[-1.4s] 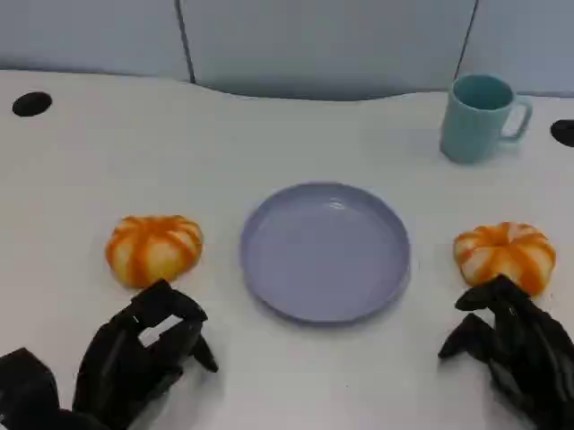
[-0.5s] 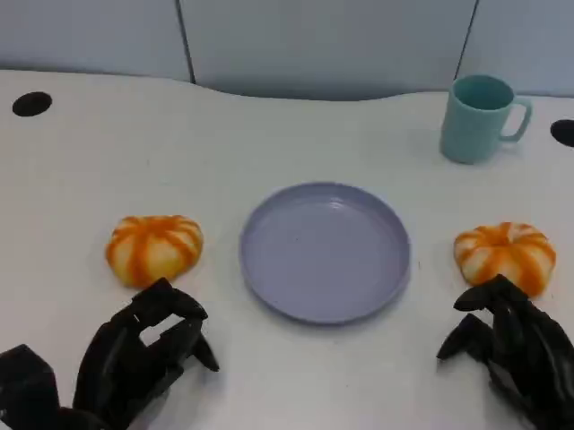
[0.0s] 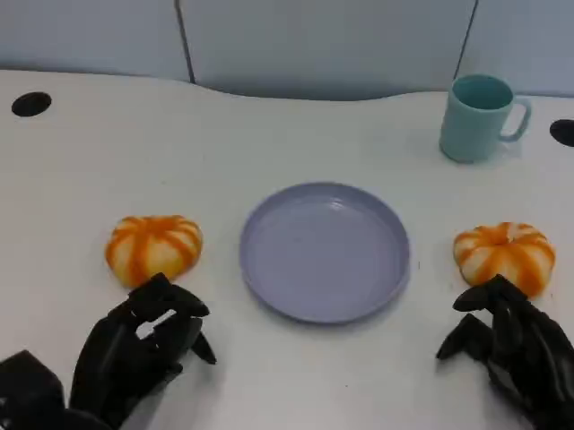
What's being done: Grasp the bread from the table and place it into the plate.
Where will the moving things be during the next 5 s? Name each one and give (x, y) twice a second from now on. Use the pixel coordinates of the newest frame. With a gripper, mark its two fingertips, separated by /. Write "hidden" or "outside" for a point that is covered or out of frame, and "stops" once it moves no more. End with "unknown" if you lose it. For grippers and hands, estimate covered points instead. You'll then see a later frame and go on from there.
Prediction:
orange striped bread bun: (154, 251) (154, 251) (154, 251) (154, 251) (154, 251) (154, 251) (154, 251) (157, 251) (159, 248) (159, 244) (180, 235)
left gripper: (213, 361)/(207, 313) (197, 341)/(205, 268) (181, 320)/(202, 223) (167, 302)/(195, 192) (157, 285)/(179, 183) (158, 291)/(182, 204) (161, 300)/(185, 221) (163, 296)/(189, 224) (166, 287)/(189, 223) (169, 279)/(185, 223) (188, 268)/(204, 218)
right gripper: (438, 357)/(455, 306) (433, 356)/(450, 306) (429, 355)/(445, 305) (425, 355)/(441, 305) (422, 356)/(439, 306) (423, 356)/(441, 306) (425, 358)/(443, 308) (427, 361)/(445, 310) (429, 363)/(447, 312) stops

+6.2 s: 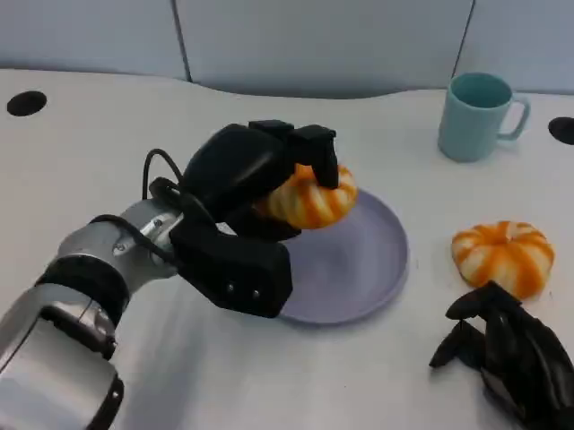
orange striped bread bun: (307, 193) (317, 209) (321, 236) (321, 257) (322, 265) (323, 273) stops
left gripper: (297, 232)/(331, 185) (308, 245)/(342, 202) (313, 261)/(351, 223) (305, 261)/(341, 214) (291, 246)/(320, 183) (277, 232)/(298, 152) (264, 241)/(252, 174) (236, 292)/(209, 236) (217, 340)/(197, 287) (214, 355)/(198, 305) (214, 356)/(199, 305)

